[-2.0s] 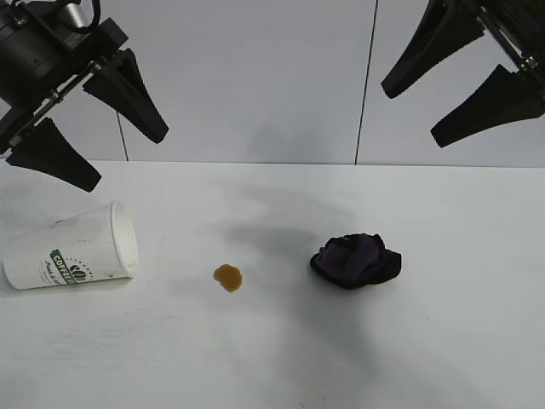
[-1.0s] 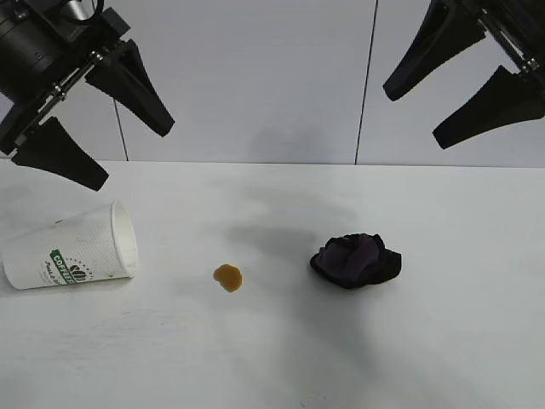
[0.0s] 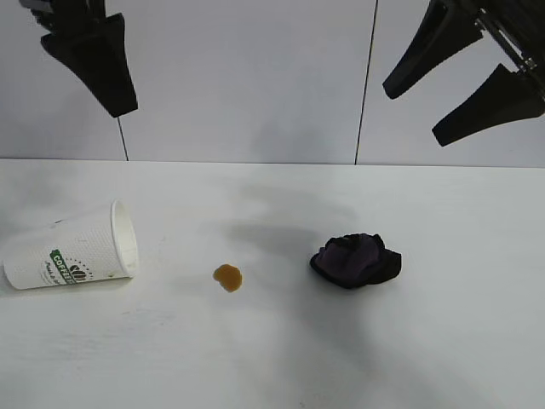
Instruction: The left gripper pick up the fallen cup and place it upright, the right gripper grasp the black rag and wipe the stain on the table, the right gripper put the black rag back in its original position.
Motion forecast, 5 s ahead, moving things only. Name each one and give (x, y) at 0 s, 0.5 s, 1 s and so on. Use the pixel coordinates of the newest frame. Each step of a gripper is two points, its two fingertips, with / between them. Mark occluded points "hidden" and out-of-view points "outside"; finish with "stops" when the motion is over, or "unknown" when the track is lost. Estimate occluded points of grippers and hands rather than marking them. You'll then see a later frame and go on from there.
white paper coffee cup: (72, 249) (72, 249) (72, 249) (72, 249) (72, 249) (72, 249) (72, 249) (70, 246) (79, 165) (92, 130) (105, 166)
robot's left gripper: (112, 84)/(117, 111) (110, 83)/(110, 116) (101, 83)/(100, 118) (100, 140)/(93, 181) (105, 202)/(97, 242) (115, 229)/(105, 269) (109, 238)/(99, 275) (105, 239)/(97, 271) (100, 140)/(110, 167) (98, 104)/(115, 114) (115, 139)/(130, 159)
robot's right gripper: (397, 110)/(429, 138) (396, 109)/(429, 138) (396, 109)/(429, 138) (396, 109)/(429, 138) (398, 111)/(430, 139) (399, 113)/(432, 141) (404, 118)/(437, 144) stops

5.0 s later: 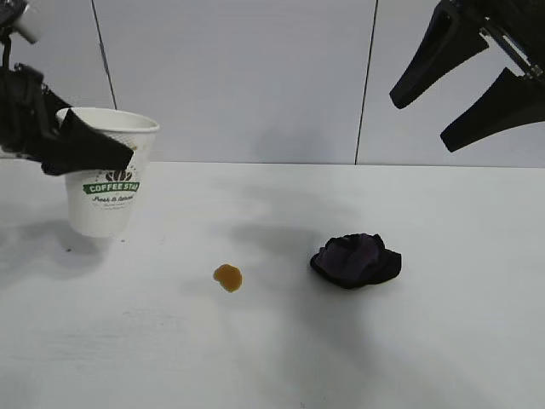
white paper coffee cup: (106, 170) (101, 230) (103, 231) (90, 231) (66, 223) (57, 227) (47, 230) (41, 233) stops
robot's left gripper: (113, 143)/(129, 163) (112, 204)/(124, 231) (115, 207)/(128, 235) (102, 214)/(117, 244) (68, 201)/(86, 234) (56, 207)/(76, 238) (50, 207)/(74, 241) (33, 213)/(63, 243) (14, 246)/(48, 272) outside/(14, 261) outside

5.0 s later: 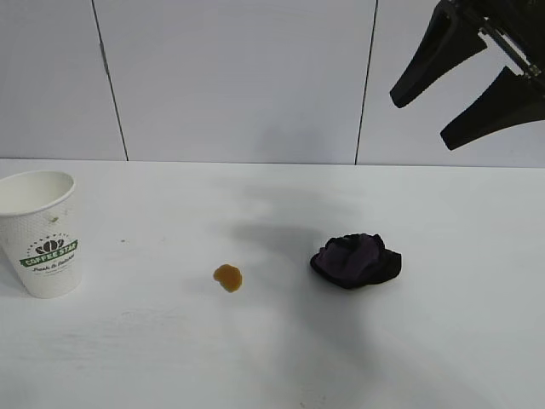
robot's right gripper: (404, 117)/(437, 143) (404, 116)/(437, 142) (403, 115)/(436, 141) (402, 114)/(435, 140) (402, 114)/(435, 140) (402, 114)/(435, 141) (427, 140)/(462, 160) (437, 191)/(474, 203) (371, 241)/(404, 249) (348, 255)/(380, 262) (353, 260)/(383, 264)

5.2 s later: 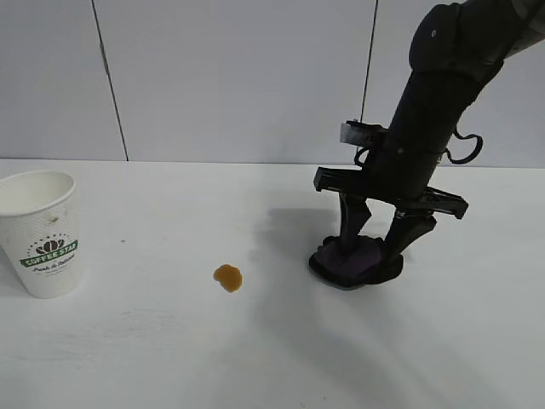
black and purple rag: (355, 262) (353, 257) (348, 252) (315, 256) (257, 270) (215, 280) (205, 284) (214, 288) (255, 289) (261, 281) (218, 277)
robot's right gripper: (350, 257)/(378, 261) (360, 256)/(363, 256) (356, 230)/(359, 230) (324, 230)/(327, 231) (231, 235)/(234, 236) (207, 246)/(210, 247) (213, 265)/(216, 265) (224, 274)/(228, 274) (282, 284)/(285, 284) (289, 258)/(292, 258) (192, 246)/(196, 247)

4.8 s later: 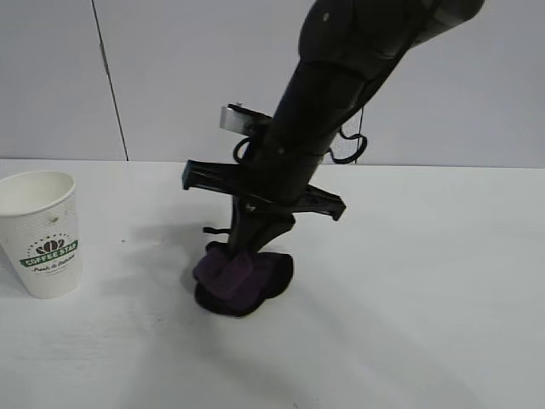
black and purple rag: (241, 279) (195, 274) (206, 274) (217, 277) (238, 280) (288, 268) (301, 268) stops
robot's right gripper: (233, 256)/(236, 256) (202, 259)/(205, 259) (281, 250)/(284, 249) (297, 257)/(300, 258) (241, 257)/(244, 257) (315, 244)/(318, 243) (297, 242)/(334, 237) (372, 173)/(412, 163) outside outside outside

